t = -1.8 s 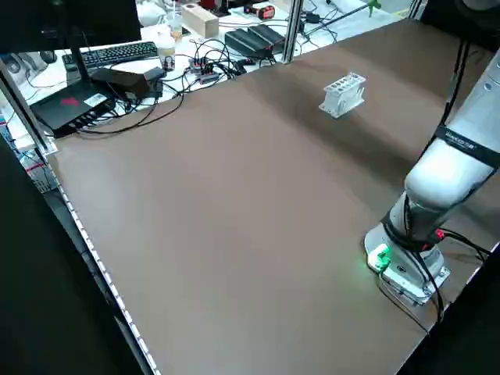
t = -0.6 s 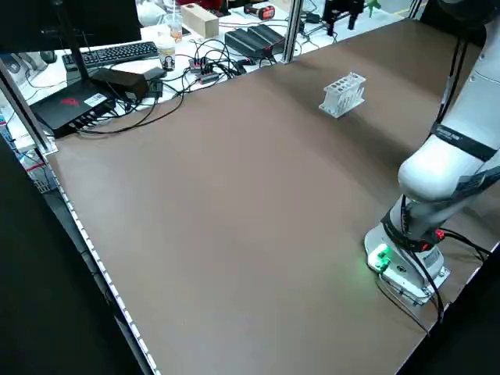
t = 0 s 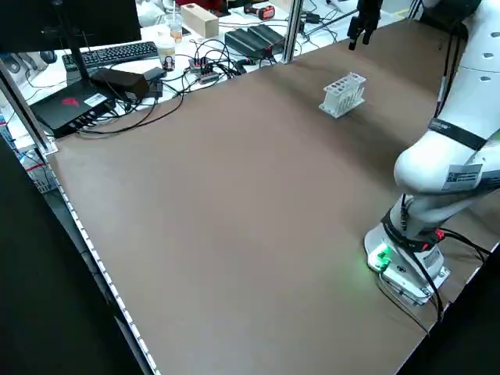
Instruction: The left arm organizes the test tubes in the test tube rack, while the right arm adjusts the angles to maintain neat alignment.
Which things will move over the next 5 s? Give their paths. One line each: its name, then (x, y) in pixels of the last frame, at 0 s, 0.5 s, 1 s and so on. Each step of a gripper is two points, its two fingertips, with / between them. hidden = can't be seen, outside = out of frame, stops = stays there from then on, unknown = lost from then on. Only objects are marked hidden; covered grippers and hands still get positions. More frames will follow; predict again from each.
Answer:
black robot gripper: (352, 49)/(365, 44) (349, 57)/(362, 50) (347, 64)/(360, 57) (345, 71)/(357, 64) (346, 75)/(357, 67) (347, 78)/(357, 71) (347, 80)/(356, 74) (348, 82)/(355, 77) stops

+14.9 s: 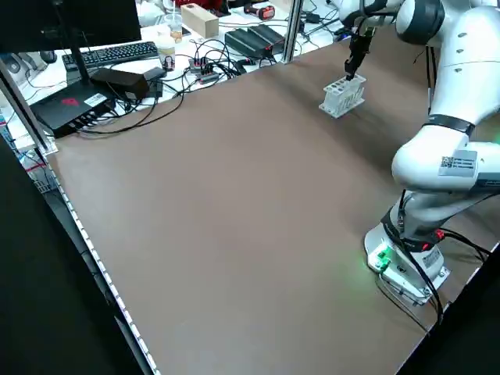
clear test tube: (348, 87) (348, 87) (348, 87) (348, 86) (348, 81) (348, 77) (350, 70) (353, 63) (349, 59) stops
black robot gripper: (348, 80)/(351, 78) (348, 80)/(351, 78) (348, 80)/(351, 78) (349, 78)/(352, 76) (350, 72)/(352, 71) (351, 67)/(353, 65) (353, 60)/(356, 59) (356, 54)/(359, 52) (352, 50)/(355, 49) (348, 48)/(351, 47) (348, 51)/(350, 50)

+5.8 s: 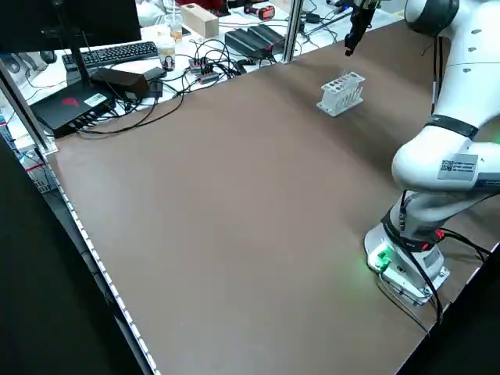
clear test tube: (346, 66) (346, 71) (345, 76) (345, 79) stops
black robot gripper: (348, 55)/(350, 54) (348, 56)/(350, 55) (348, 57)/(351, 56) (345, 55)/(350, 52) (338, 47)/(347, 40) (338, 43)/(349, 34) (352, 46)/(362, 40) (367, 49)/(376, 46) (373, 54)/(381, 52) (367, 59)/(373, 56) (361, 64)/(365, 61)

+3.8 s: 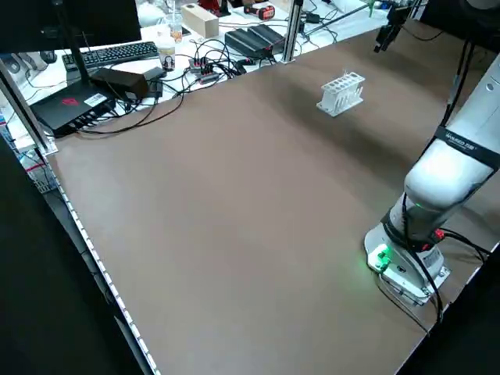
black robot gripper: (376, 52)/(384, 50) (370, 57)/(376, 55) (364, 62)/(368, 59) (358, 67)/(361, 63) (356, 70)/(358, 66) (355, 70)/(358, 67) (355, 70)/(357, 67) (356, 68)/(358, 65) (358, 65)/(360, 62) (375, 37)/(377, 35) (374, 19)/(376, 17)

